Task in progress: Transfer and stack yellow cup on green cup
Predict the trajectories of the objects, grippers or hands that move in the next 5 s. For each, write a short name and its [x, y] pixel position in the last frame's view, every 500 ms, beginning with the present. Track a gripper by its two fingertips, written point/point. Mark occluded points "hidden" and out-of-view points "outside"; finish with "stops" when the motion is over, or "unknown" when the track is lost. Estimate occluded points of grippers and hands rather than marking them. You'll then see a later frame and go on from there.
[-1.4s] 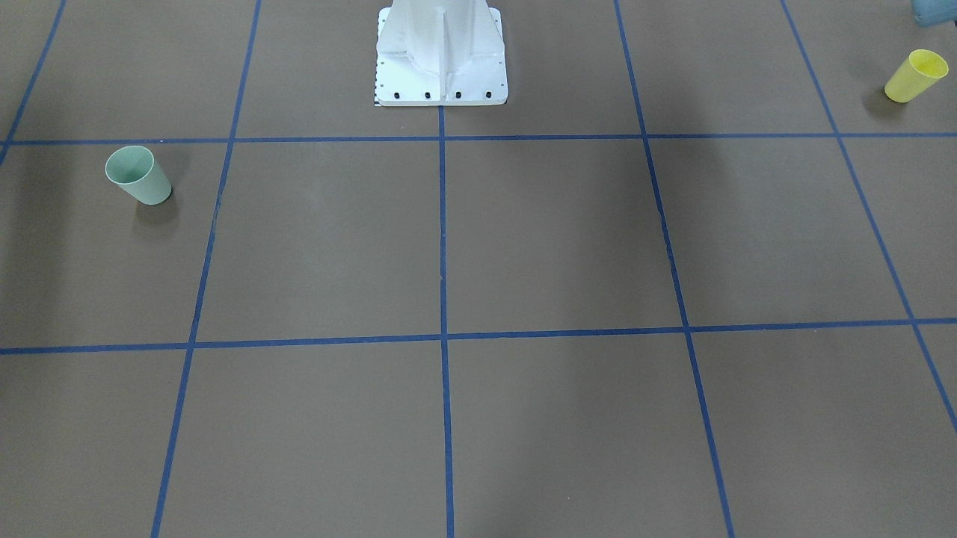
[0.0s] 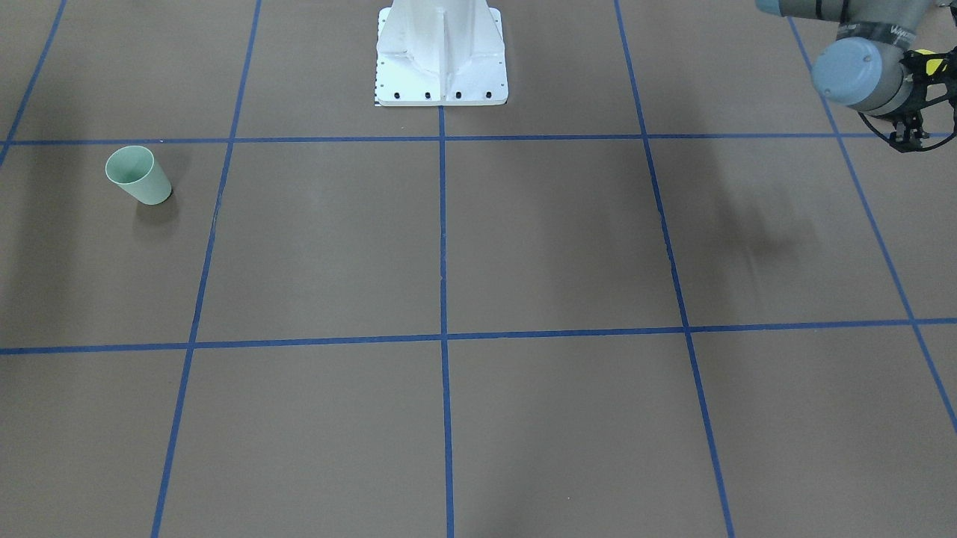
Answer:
yellow cup: [917, 75] [917, 75] [917, 75] [917, 75] [917, 74] [918, 72] [918, 71] [917, 71] [921, 65] [930, 56] [938, 46]
robot's left gripper: [927, 85]/[924, 137] [921, 97]/[938, 141] [904, 102]/[930, 137] [892, 96]/[920, 128] [897, 86]/[926, 117] [908, 68]/[940, 97] [906, 65]/[937, 94] [901, 61]/[934, 89] [908, 53]/[941, 81] [908, 52]/[940, 79] [919, 48]/[943, 68]

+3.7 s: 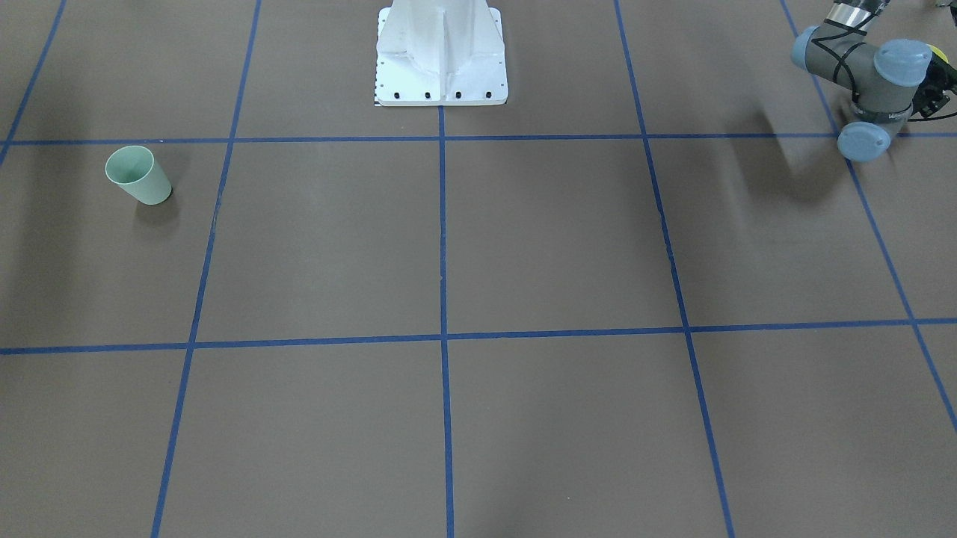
yellow cup: [917, 70] [925, 61] [933, 52] [942, 42] hidden hidden hidden hidden [912, 214] [833, 194] [724, 167]
robot's left gripper: [905, 56]/[937, 84] [907, 52]/[940, 80] [912, 52]/[940, 76] [931, 32]/[952, 53] outside outside outside outside outside [845, 190]/[812, 175] [700, 182]/[668, 156]
robot's right gripper: outside outside outside outside outside outside outside outside outside outside [119, 257]/[67, 288]

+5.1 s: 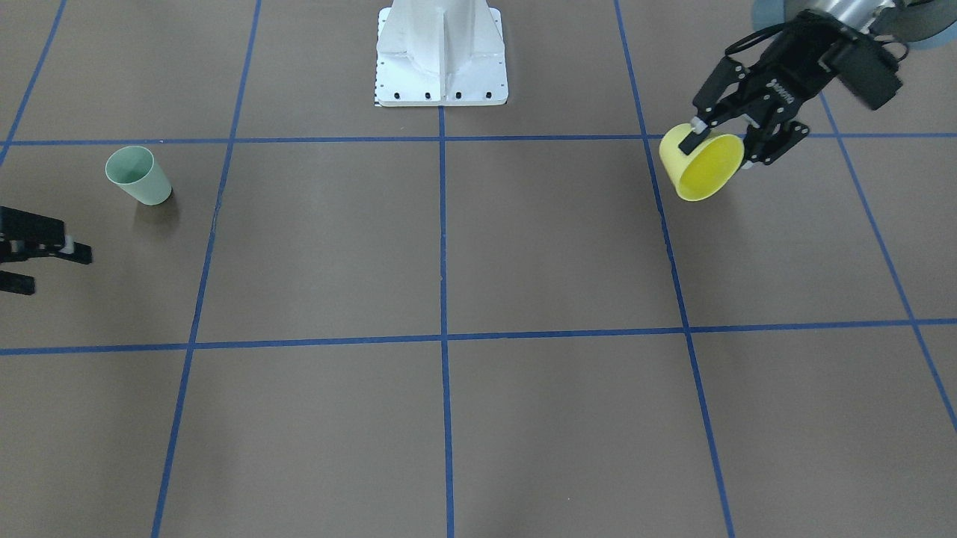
yellow cup: [701, 161] [629, 164] [557, 167] [496, 162] [469, 135] [446, 114] [423, 93] stops
robot's left gripper: [667, 184]/[635, 157] [541, 186]/[510, 157] [515, 188]/[484, 159] [512, 186]/[482, 158] [479, 153]/[452, 121] [453, 129]/[427, 96] [428, 110]/[403, 77] stops
robot's right gripper: [150, 258]/[99, 290] [235, 250]/[190, 291] [271, 229]/[225, 274] [354, 214]/[303, 244] [381, 173]/[334, 196] [411, 132]/[365, 156] [423, 121]/[376, 141] [419, 112]/[372, 130] [418, 115]/[373, 134] [421, 118]/[376, 139] [421, 112]/[381, 131]

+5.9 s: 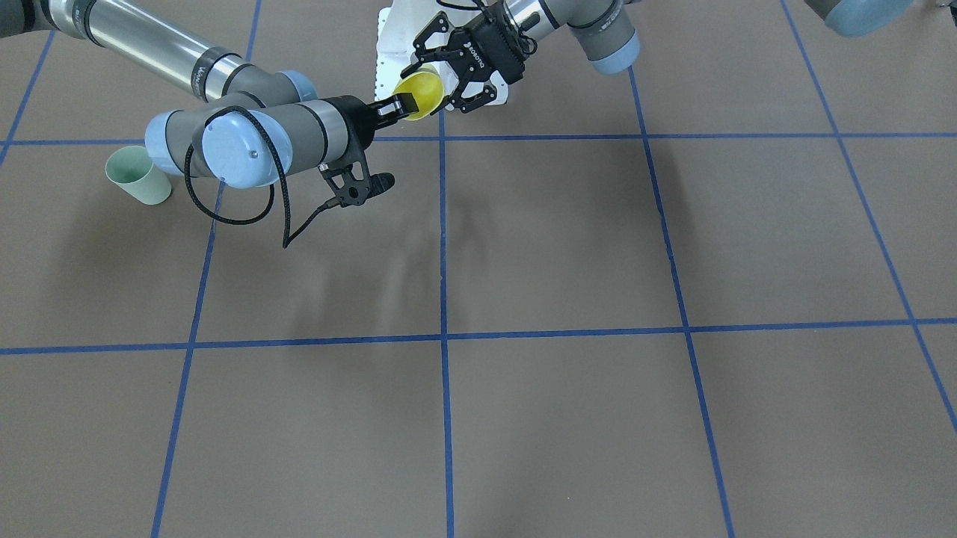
yellow cup: [420, 93] [418, 92] [415, 91] [415, 92] [416, 93] [412, 96] [408, 99] [404, 100] [401, 101] [370, 127] [305, 184]
robot's right gripper: [417, 105]/[387, 119] [410, 108]/[393, 116] [407, 106]/[392, 113] [405, 105]/[390, 112] [403, 105]/[387, 112] [401, 104]/[386, 111] [397, 106]/[385, 111] [394, 108]/[387, 111] [389, 111]/[387, 112] [383, 129]/[381, 130] [342, 222]/[340, 223]

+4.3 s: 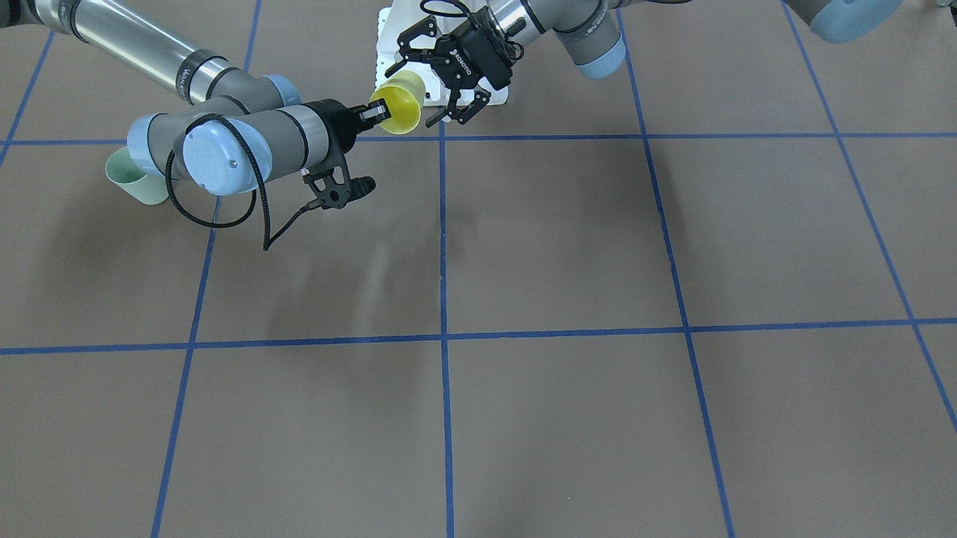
yellow cup: [399, 102] [334, 159] [269, 216] [192, 231] [128, 203] [102, 169] [101, 159] [108, 157] [112, 154] stops
robot's left gripper: [422, 124]/[385, 78] [423, 124]/[385, 77] [432, 133]/[394, 87] [478, 169]/[434, 133] [574, 200]/[522, 176] [694, 211]/[637, 194] [722, 205]/[665, 188] stops
robot's right gripper: [387, 114]/[385, 115] [371, 174]/[368, 175] [276, 254]/[274, 256] [158, 253]/[155, 254] [84, 202]/[80, 203] [61, 173]/[58, 174] [108, 163]/[104, 164] [91, 163]/[87, 163] [90, 161]/[87, 162] [93, 160]/[90, 160] [98, 158]/[95, 159]

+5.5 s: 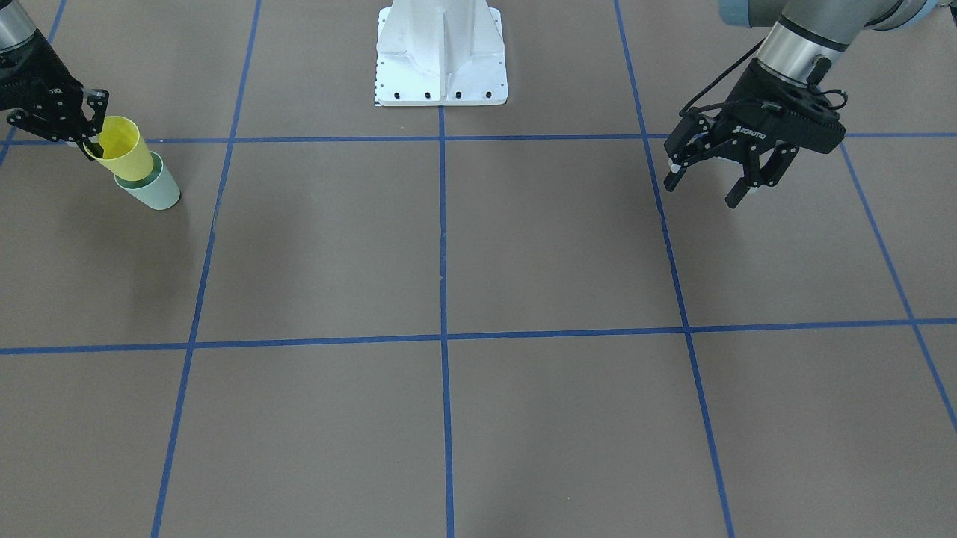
yellow cup: [121, 148] [134, 162] [142, 172] stops
robot's left gripper: [729, 207]/[672, 191] [729, 207]/[672, 191] [729, 208]/[672, 192] [730, 209]/[673, 194] [814, 221]/[751, 206] outside/[932, 193] outside outside outside stops
robot's right gripper: [102, 157]/[99, 158] [110, 161]/[107, 162] [134, 163]/[100, 171] [121, 170]/[78, 179] [48, 199]/outside outside outside outside outside stops

